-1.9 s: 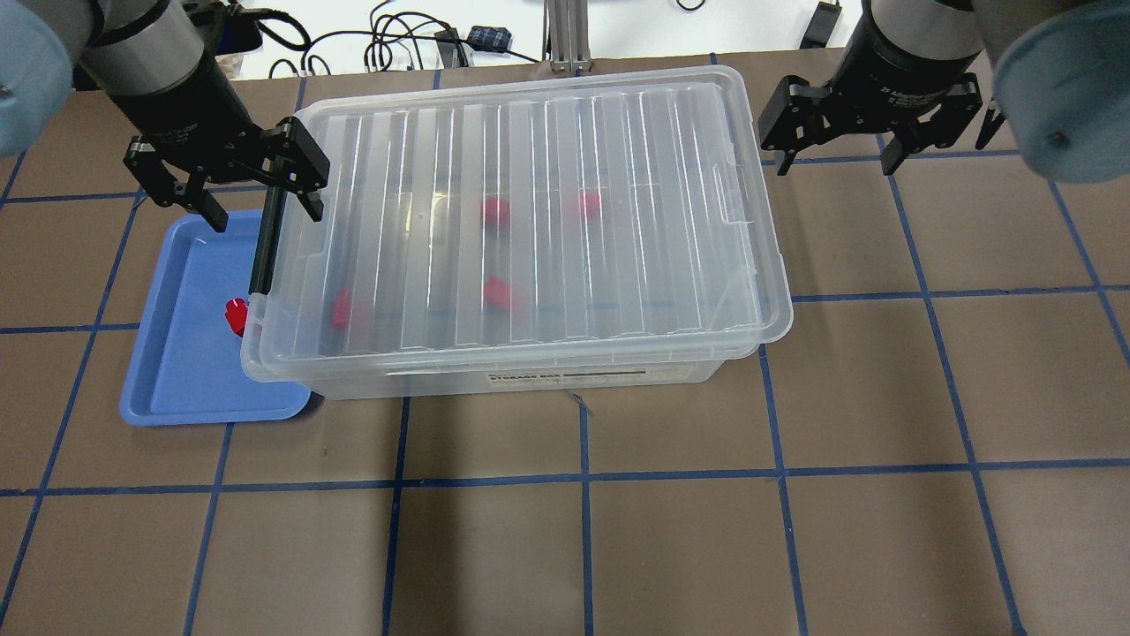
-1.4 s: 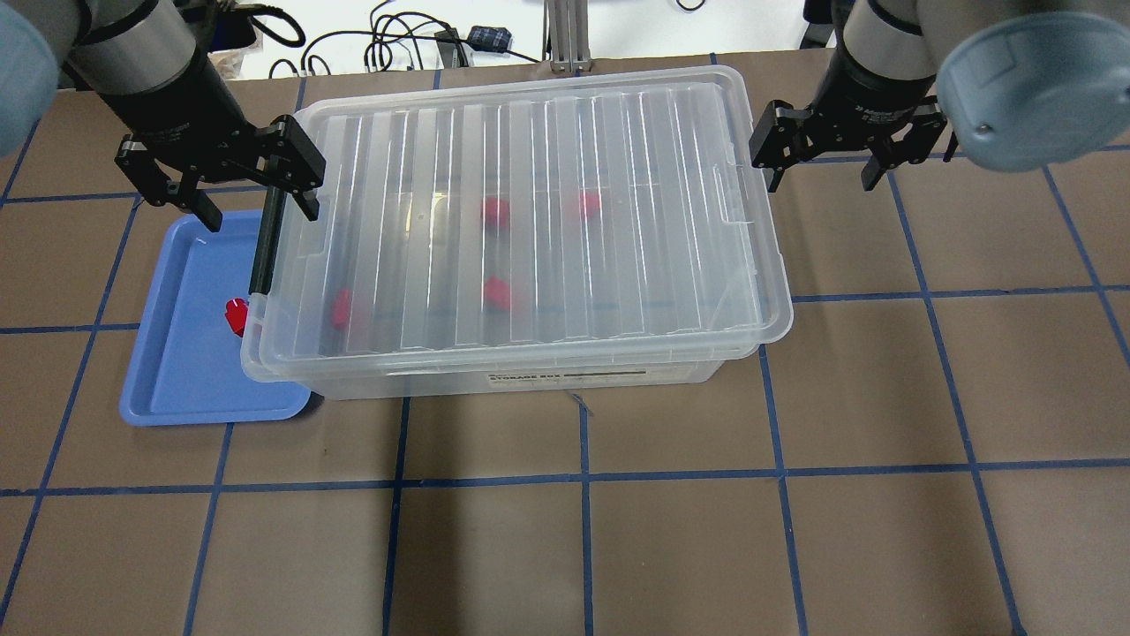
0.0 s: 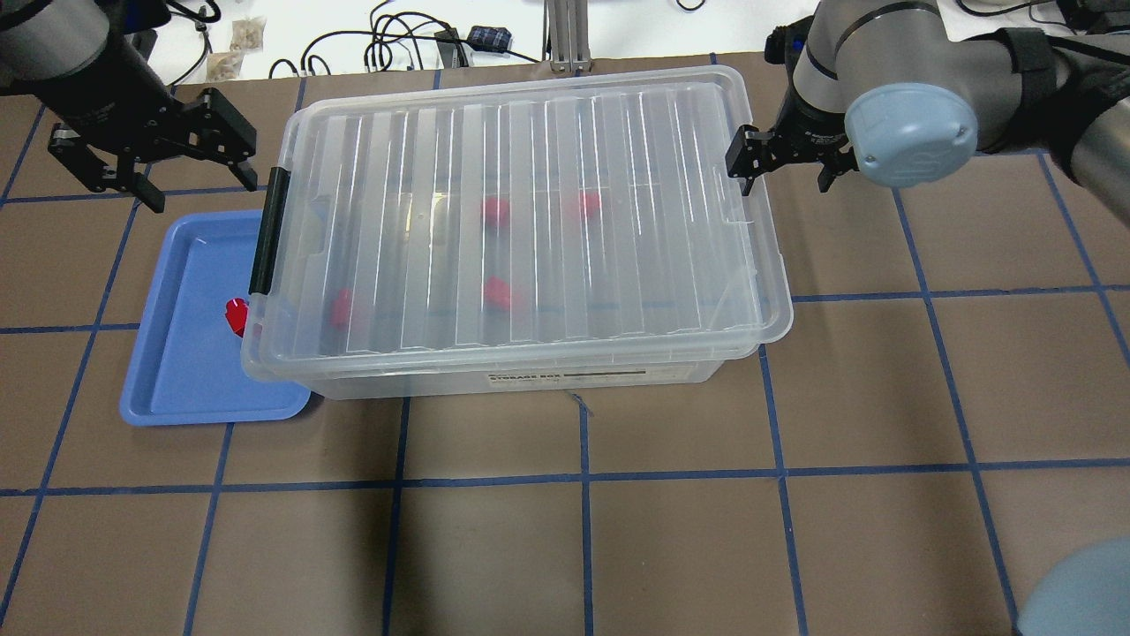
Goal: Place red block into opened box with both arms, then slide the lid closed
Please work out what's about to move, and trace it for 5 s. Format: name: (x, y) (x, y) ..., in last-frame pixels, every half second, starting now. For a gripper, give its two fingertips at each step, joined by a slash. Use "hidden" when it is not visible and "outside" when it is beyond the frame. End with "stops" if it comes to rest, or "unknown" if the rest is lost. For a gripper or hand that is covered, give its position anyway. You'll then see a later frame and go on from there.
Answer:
clear plastic lid: (519, 221) (581, 215) (647, 211) (685, 208) (692, 208) (699, 208) stops
red block: (238, 316) (238, 316) (238, 316) (238, 316) (238, 316) (238, 316) (227, 305) (202, 280) (144, 222) (166, 185) (276, 191)
robot's left gripper: (142, 206)/(226, 183) (98, 238)/(173, 210) (137, 270)/(202, 244) (161, 300)/(220, 271) (189, 321)/(245, 290) (211, 330)/(262, 300) (232, 330)/(256, 315) (209, 297)/(226, 287) (133, 228)/(153, 218) (151, 181)/(174, 174) (279, 188)/(301, 185)
robot's right gripper: (752, 187)/(824, 185) (804, 180)/(876, 177) (878, 176)/(951, 174) (915, 179)/(988, 175) (923, 179)/(997, 175) (930, 150)/(1006, 147) (970, 115)/(1061, 112) (911, 118)/(1008, 122) (778, 140)/(875, 144) (764, 147)/(861, 150) (764, 149)/(860, 151)

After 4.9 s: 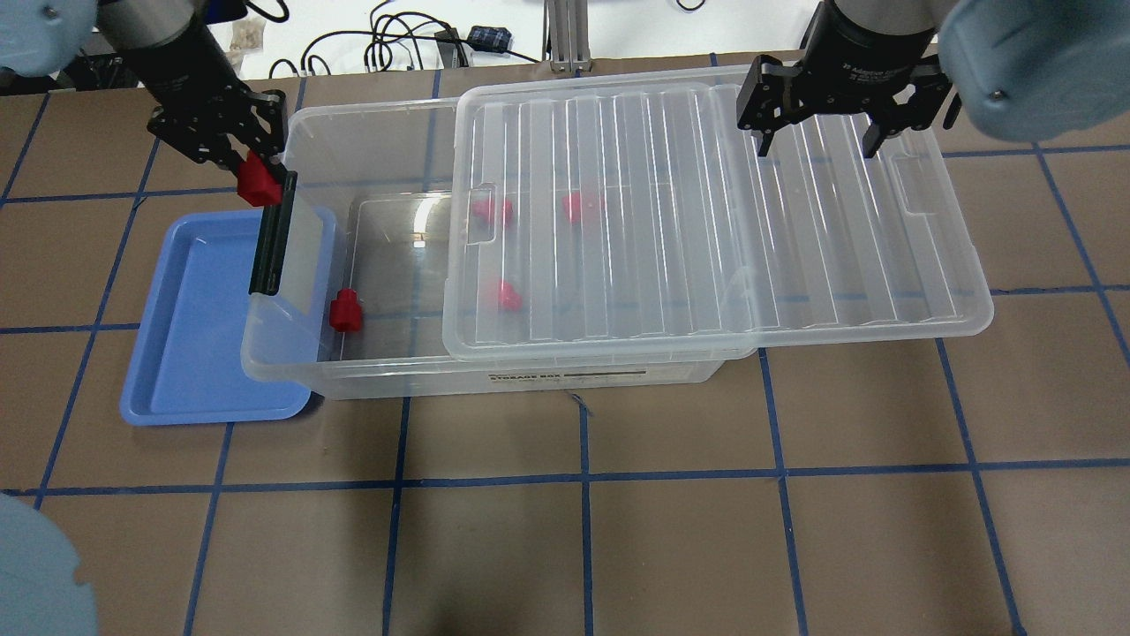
red block: (258, 180) (324, 220) (360, 253) (372, 273) (379, 285) (385, 293) (390, 301) stops
robot's left gripper: (250, 181)/(272, 177) (333, 215)/(353, 214) (357, 256)/(376, 255) (369, 274)/(387, 273) (377, 291)/(395, 290) (380, 298)/(398, 297) (370, 299)/(408, 297) (344, 260)/(404, 258) (298, 198)/(369, 197) (238, 170)/(323, 169) (219, 207)/(308, 204)
robot's right gripper: (764, 149)/(860, 151) (763, 149)/(859, 151) (762, 152)/(858, 151) (762, 155)/(856, 150) (761, 155)/(855, 148) (762, 152)/(856, 145) (762, 149)/(856, 142) (762, 149)/(855, 142) (762, 149)/(856, 142) (770, 146)/(864, 140) (892, 125)/(988, 118)

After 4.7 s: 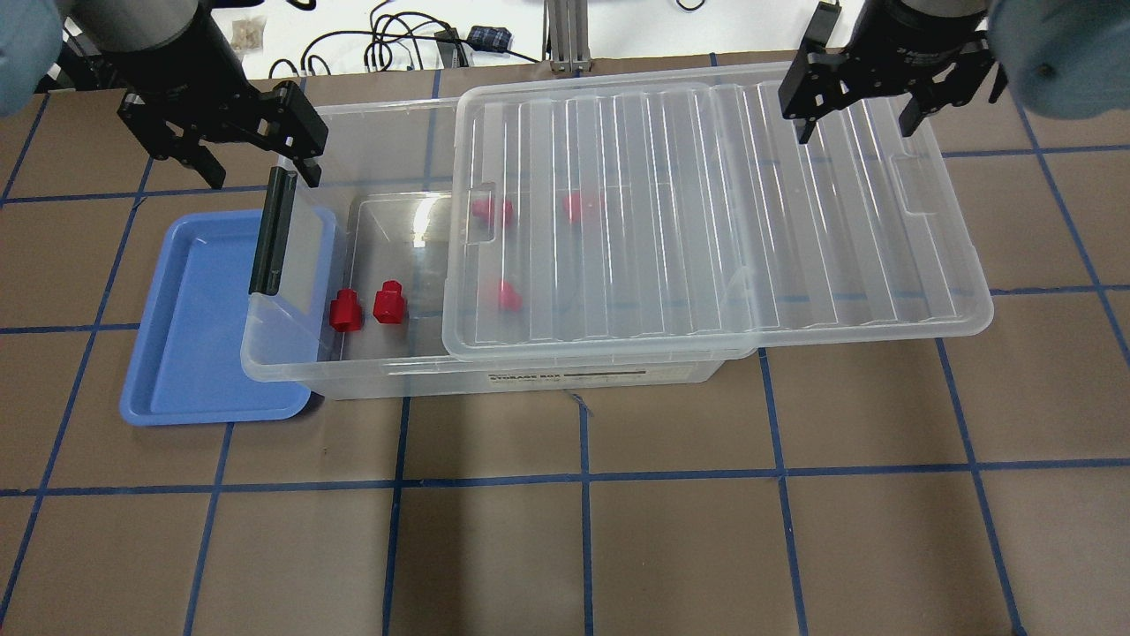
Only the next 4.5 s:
clear plastic lid: (703, 208) (703, 208) (703, 208) (679, 209) (636, 212) (584, 216) (557, 218) (531, 220) (517, 221) (517, 221)
robot's left gripper: (226, 183)/(313, 181) (219, 220)/(308, 217) (219, 217)/(308, 213) stops
robot's right gripper: (805, 136)/(899, 130) (971, 133)/(1064, 122) (1030, 185)/(1111, 177) (953, 207)/(1026, 204) (888, 205)/(958, 201) (824, 204)/(894, 203) (778, 202)/(850, 203) (772, 188)/(845, 189) (789, 149)/(875, 149) (789, 166)/(884, 164)

